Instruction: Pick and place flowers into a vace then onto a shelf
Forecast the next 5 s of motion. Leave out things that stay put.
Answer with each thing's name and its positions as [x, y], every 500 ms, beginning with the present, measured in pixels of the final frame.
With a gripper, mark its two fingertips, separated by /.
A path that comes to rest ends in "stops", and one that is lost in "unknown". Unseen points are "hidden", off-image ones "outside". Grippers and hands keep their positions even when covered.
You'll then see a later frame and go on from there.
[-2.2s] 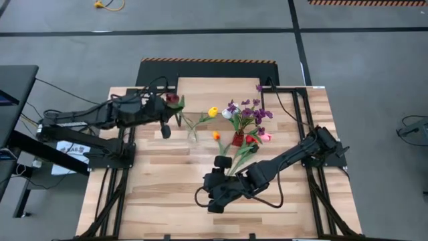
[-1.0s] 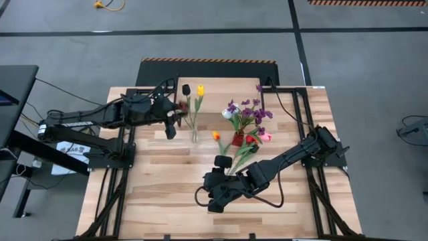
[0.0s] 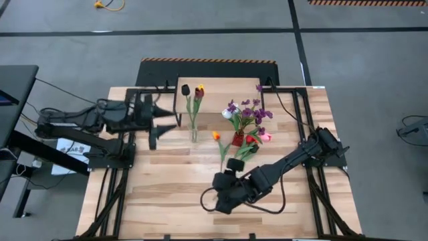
orange-yellow tulip: [221, 151] [221, 151] [221, 151] [221, 151] [221, 151] [221, 151] [214, 155] [203, 161] [189, 175] [180, 186] [193, 170]
robot's left gripper: [177, 115]/[178, 125] [185, 145]/[184, 156] [184, 151]/[183, 162] stops
robot's right gripper: [215, 188]/[218, 180] [227, 185]/[231, 179] [215, 170]/[221, 167] [218, 170]/[223, 167] [219, 170]/[225, 167] [219, 172]/[224, 169] [224, 173]/[224, 173] [221, 175]/[221, 175] [213, 187]/[213, 187] [207, 186]/[207, 186] [224, 178]/[224, 177]

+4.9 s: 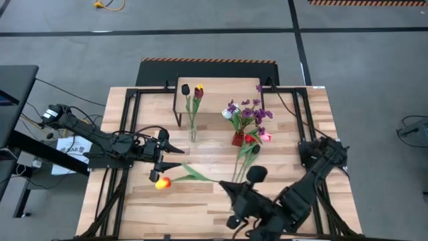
orange-yellow tulip: [185, 178] [215, 144] [207, 136] [195, 147] [185, 186] [186, 192] [188, 191] [188, 191] [187, 190] [184, 187] [179, 181]
robot's left gripper: [184, 153]/[182, 164] [184, 152]/[182, 163] [186, 152]/[185, 162] [192, 148]/[191, 159] [192, 151]/[191, 161] [190, 150]/[189, 161] [182, 156]/[180, 167] stops
robot's right gripper: [220, 180]/[220, 180] [236, 161]/[236, 161] [227, 155]/[227, 155] [214, 161]/[214, 161] [197, 169]/[197, 169] [203, 168]/[203, 168] [201, 180]/[201, 180] [195, 186]/[194, 182] [195, 189]/[192, 180] [196, 182]/[196, 181] [201, 195]/[201, 194]

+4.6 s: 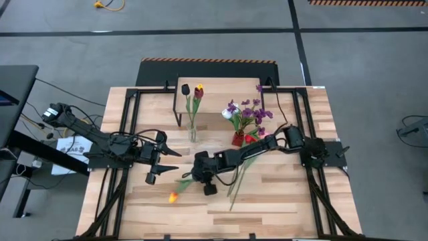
orange-yellow tulip: [184, 186] [178, 180] [186, 174] [201, 165] [197, 163] [196, 167] [195, 169] [195, 171] [190, 168] [173, 154] [167, 121]
robot's left gripper: [181, 156]/[179, 167] [181, 156]/[179, 167] [182, 156]/[179, 167] [185, 158]/[182, 169] [191, 156]/[189, 168] [204, 161]/[203, 172] [205, 162]/[203, 173] [206, 167]/[206, 168] [201, 160]/[201, 160] [185, 157]/[185, 157] [173, 116]/[173, 116]
robot's right gripper: [199, 181]/[199, 181] [199, 199]/[199, 199] [203, 180]/[203, 180] [211, 165]/[211, 165] [207, 164]/[207, 164] [206, 168]/[206, 168] [205, 169]/[205, 169] [204, 171]/[204, 170] [204, 173]/[204, 170] [204, 174]/[204, 171] [210, 182]/[210, 179]

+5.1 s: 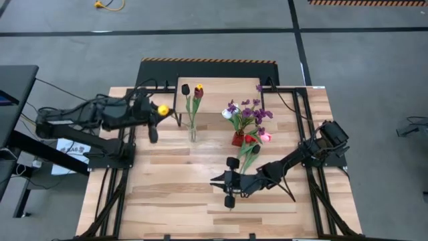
orange-yellow tulip: [167, 113] [183, 108] [187, 105] [200, 116] [204, 118] stops
red tulip: [243, 152] [243, 152] [243, 152] [243, 152] [243, 152] [243, 152] [243, 152] [243, 153] [242, 153] [242, 154] [239, 163]
robot's left gripper: [174, 111]/[174, 111] [185, 108]/[185, 109] [186, 104]/[187, 105] [184, 101]/[188, 109] [180, 114]/[181, 124] [181, 132]/[180, 143] [183, 136]/[182, 147] stops
robot's right gripper: [211, 183]/[211, 180] [211, 185]/[211, 182] [211, 185]/[211, 183] [211, 186]/[212, 184] [223, 191]/[223, 189] [229, 180]/[231, 179] [234, 170]/[236, 169] [235, 168]/[237, 167] [237, 169]/[239, 168] [239, 175]/[239, 175] [239, 181]/[239, 181]

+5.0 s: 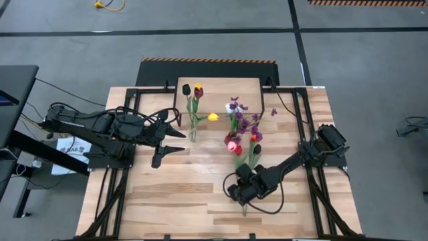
red tulip: [239, 163] [239, 163] [239, 163] [239, 163] [239, 163] [239, 163] [237, 163] [232, 178] [214, 181] [191, 167] [185, 131]
robot's right gripper: [239, 181]/[239, 181] [236, 184]/[236, 183] [236, 180]/[240, 177] [238, 180]/[243, 175] [237, 182]/[241, 178] [238, 182]/[242, 178] [241, 180]/[242, 180] [247, 197]/[247, 197] [229, 209]/[229, 209] [211, 179]/[211, 179] [199, 149]/[199, 149]

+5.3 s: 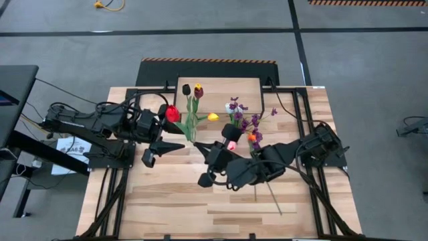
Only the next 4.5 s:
red tulip: [181, 123] [177, 130] [174, 121] [173, 113] [175, 104] [177, 102] [176, 101] [184, 104] [195, 111] [195, 111]
robot's left gripper: [188, 133]/[185, 145] [187, 137]/[186, 140] [184, 133]/[184, 133] [173, 115]/[173, 115] [176, 109]/[176, 110] [177, 107]/[177, 107] [180, 107]/[180, 107] [179, 106]/[181, 110] [176, 106]/[179, 113] [175, 112]/[178, 119]
robot's right gripper: [196, 143]/[196, 143] [195, 145]/[195, 145] [196, 154]/[197, 151] [199, 172]/[203, 161] [201, 177]/[204, 166] [202, 178]/[205, 168] [202, 178]/[204, 168] [202, 179]/[205, 167] [202, 180]/[205, 168] [234, 184]/[238, 176]

